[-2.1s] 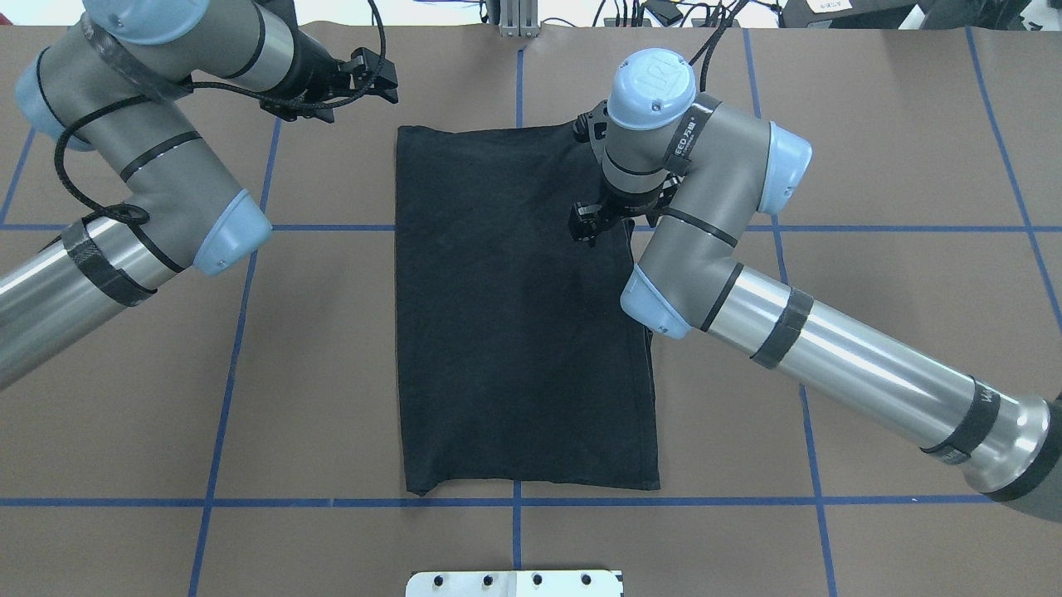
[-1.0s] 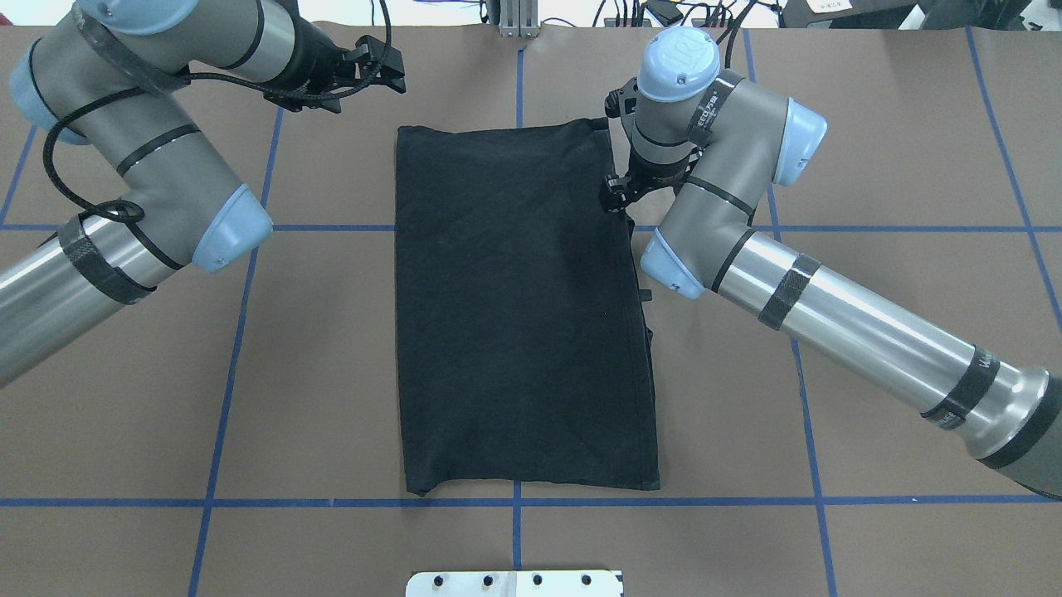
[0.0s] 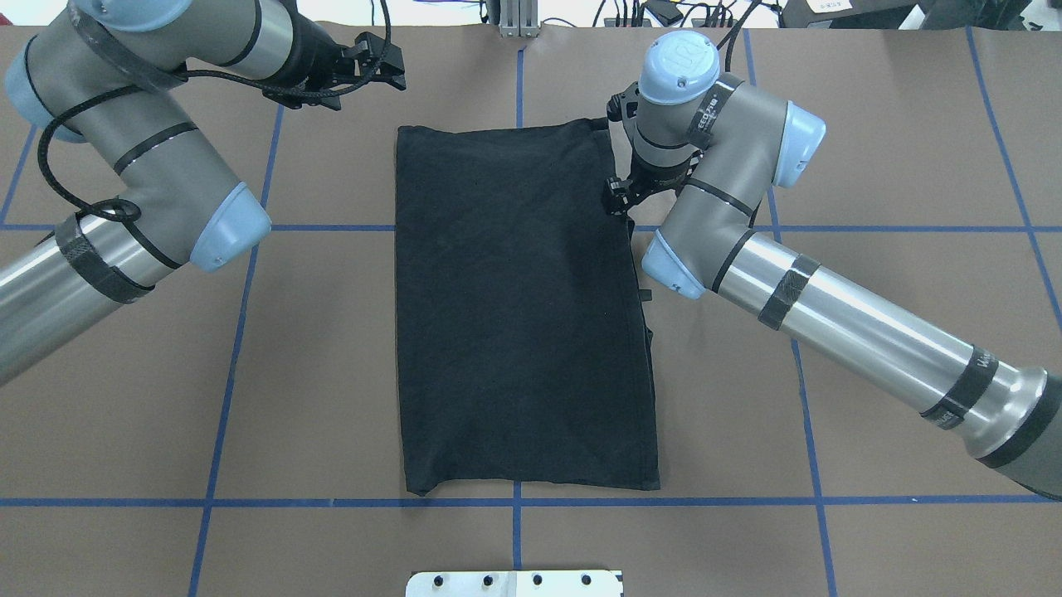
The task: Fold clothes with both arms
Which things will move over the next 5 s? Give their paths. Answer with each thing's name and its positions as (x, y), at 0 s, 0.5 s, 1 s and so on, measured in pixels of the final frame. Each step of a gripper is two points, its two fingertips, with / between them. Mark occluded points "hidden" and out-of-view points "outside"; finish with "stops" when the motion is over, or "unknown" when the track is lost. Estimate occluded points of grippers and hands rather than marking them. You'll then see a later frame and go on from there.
robot's left gripper: (340, 102)/(400, 84) (314, 138)/(375, 120) (326, 250)/(385, 229) (364, 369)/(418, 345) (384, 452)/(439, 428) (393, 494)/(449, 470) (397, 498)/(453, 474) (398, 497)/(454, 473) (404, 495)/(454, 473) (411, 492)/(452, 474) (410, 488)/(450, 470)
robot's right gripper: (622, 215)/(675, 199) (620, 218)/(675, 206) (648, 254)/(708, 251) (669, 283)/(733, 288) (683, 300)/(747, 306) stops

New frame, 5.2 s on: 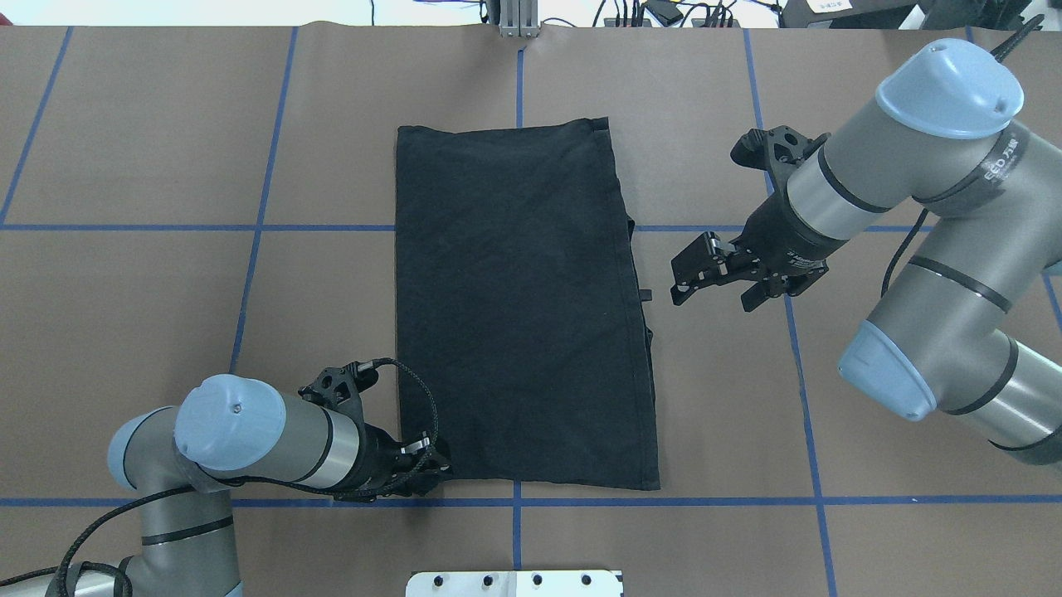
robot's left gripper: (409, 486)/(449, 469) (428, 479)/(434, 476) (434, 471)/(437, 469) stops
robot's right gripper: (676, 300)/(740, 306) (675, 301)/(740, 307) (654, 318)/(720, 326) (606, 381)/(674, 389) (599, 428)/(665, 431) (591, 441)/(656, 442) (594, 451)/(659, 452) (592, 459)/(658, 460) stops

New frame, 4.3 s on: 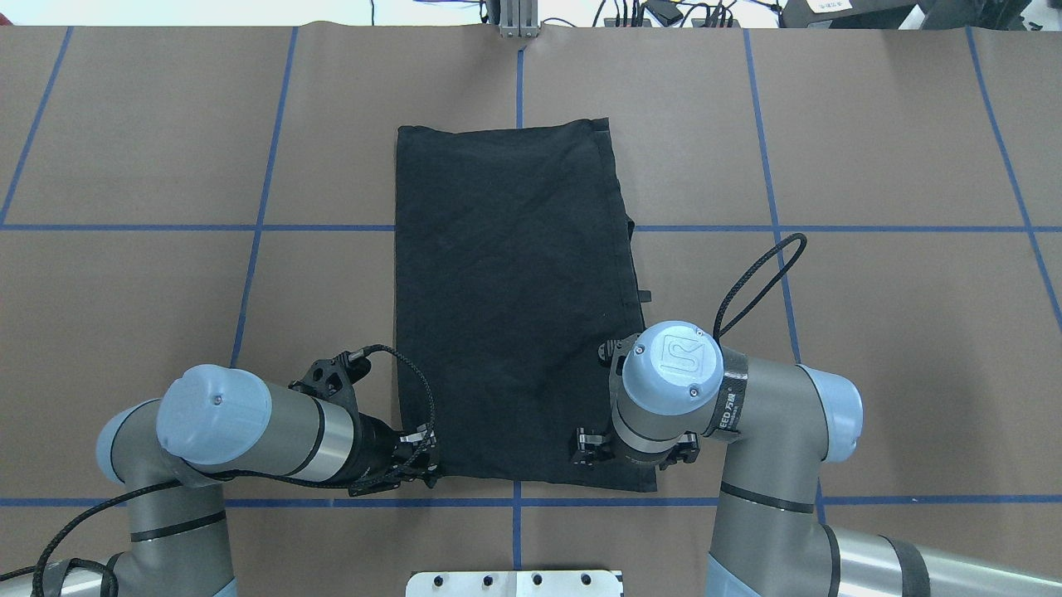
robot's right gripper: (593, 464)/(658, 464) (595, 464)/(660, 463) (597, 464)/(658, 463) (605, 465)/(656, 464) (607, 466)/(659, 466) (611, 467)/(661, 467) (614, 469)/(657, 469) (615, 470)/(655, 470) (617, 470)/(645, 470) (629, 468)/(630, 468) (625, 463)/(626, 463)

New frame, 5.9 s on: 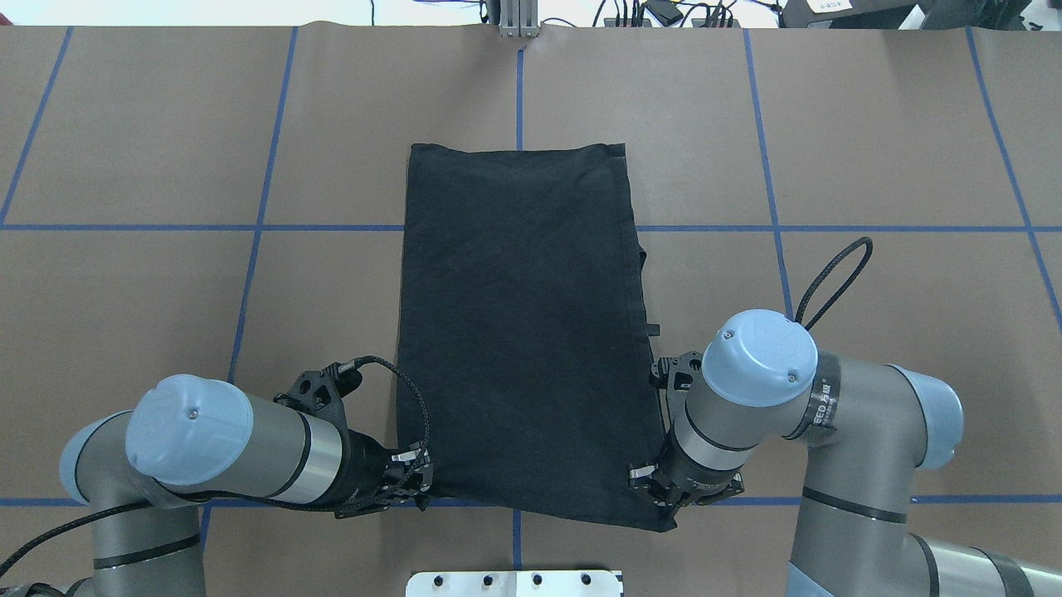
black garment: (528, 335) (525, 348) (523, 356) (523, 311) (520, 290) (519, 276) (517, 268) (513, 260) (509, 252) (511, 247) (511, 240)
robot's left gripper: (427, 491)/(430, 489) (430, 528)/(434, 527) (419, 493)/(423, 491) (413, 404)/(417, 402) (428, 307)/(431, 305) (409, 243)/(412, 240) (426, 199)/(429, 197) (412, 186)/(415, 184) (405, 184)/(408, 181) (427, 168)/(429, 166) (431, 153)/(434, 150)
robot's right gripper: (664, 509)/(666, 509) (668, 529)/(670, 529) (677, 476)/(678, 476) (682, 391)/(684, 391) (663, 301)/(664, 301) (656, 223)/(657, 224) (648, 195)/(649, 195) (627, 193)/(629, 193) (635, 186)/(636, 187) stops

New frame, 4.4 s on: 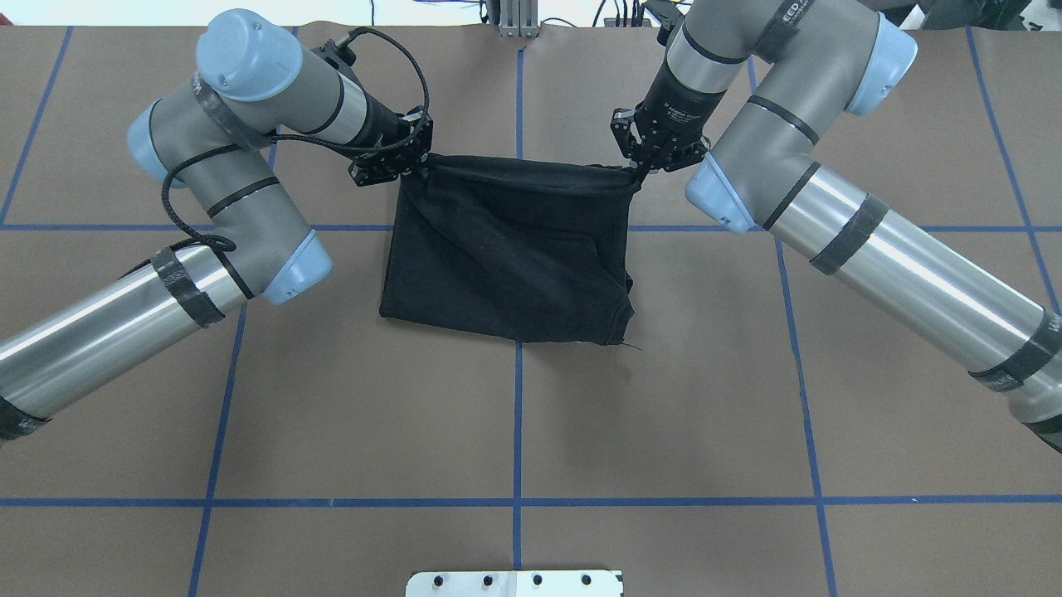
robot's left gripper: (422, 172)/(425, 169) (429, 155)/(432, 153) (438, 147)/(441, 144) (427, 136)/(446, 119) (397, 118)/(440, 75) (389, 114)/(434, 72) (382, 115)/(429, 75) (374, 122)/(421, 83) stops
robot's right gripper: (634, 182)/(635, 183) (633, 184)/(634, 184) (626, 181)/(627, 181) (619, 162)/(652, 173) (603, 153)/(662, 172) (549, 188)/(610, 199) (540, 225)/(598, 215) (556, 232)/(607, 216) (559, 241)/(593, 230) (568, 244)/(587, 238) (576, 243)/(595, 237)

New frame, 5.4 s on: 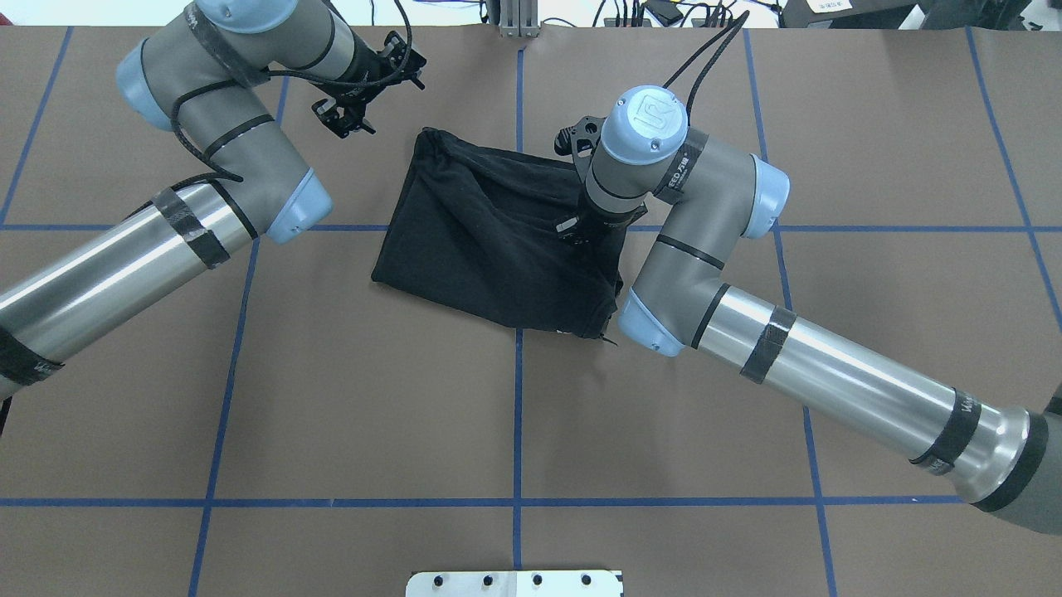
robot's left gripper: (373, 127)/(418, 88) (372, 127)/(418, 88) (372, 127)/(417, 87) (372, 127)/(417, 87) (372, 125)/(417, 86) (373, 125)/(418, 85) (380, 135)/(425, 97) (401, 138)/(445, 103) (406, 139)/(444, 108) (423, 149)/(460, 120) (437, 139)/(448, 130)
robot's right gripper: (580, 245)/(597, 240) (589, 239)/(590, 239) (593, 205)/(593, 205) (612, 176)/(613, 176) (627, 173)/(628, 173) (624, 170)/(639, 167) (604, 153)/(659, 145) (607, 140)/(663, 134) (611, 135)/(667, 130) stops

